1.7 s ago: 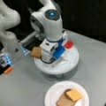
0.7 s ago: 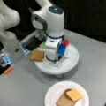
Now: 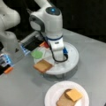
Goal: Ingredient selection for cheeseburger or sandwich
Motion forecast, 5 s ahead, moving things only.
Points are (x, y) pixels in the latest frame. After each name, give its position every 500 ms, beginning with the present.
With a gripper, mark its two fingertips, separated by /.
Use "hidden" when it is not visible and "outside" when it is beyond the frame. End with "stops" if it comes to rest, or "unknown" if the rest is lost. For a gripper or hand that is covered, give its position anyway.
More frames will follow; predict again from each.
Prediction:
brown bread slice: (43, 66) (44, 66) (45, 67) (46, 67) stops
gripper: (57, 61)/(54, 53) (59, 61)/(53, 53) (58, 60)/(53, 52) (53, 53)/(50, 44) (50, 49)/(50, 40) (42, 52)/(49, 42) (32, 59)/(42, 49) (30, 68)/(39, 56) (32, 73)/(40, 59) (34, 74)/(39, 61) (36, 76)/(40, 62)

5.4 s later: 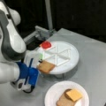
brown bread slice: (46, 67) (46, 67) (46, 67) (46, 67) (47, 67) (47, 67) (47, 68) (44, 73) (41, 80) (43, 84) (50, 84)
gripper: (38, 75)/(42, 62) (39, 75)/(43, 61) (40, 74)/(44, 61) (42, 71)/(43, 65) (43, 69)/(44, 67) (43, 69)/(44, 67) (43, 70)/(43, 67) (42, 71)/(42, 69) (37, 80)/(38, 78) (36, 91)/(36, 89) (46, 87)/(46, 84)

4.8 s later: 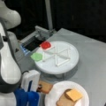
brown bread slice: (45, 87) (59, 80) (72, 87) (73, 90) (74, 94) (72, 94) (70, 95) (71, 93) (72, 89) stops
gripper: (41, 90)/(41, 87) (55, 83)/(56, 81) (68, 89)/(69, 86) (71, 92)/(71, 89) (70, 96)/(71, 94) (68, 97)/(68, 95) (66, 98)/(67, 95) (67, 97)/(67, 95) (66, 99)/(68, 92) (64, 103)/(69, 88) (56, 100)/(63, 84)

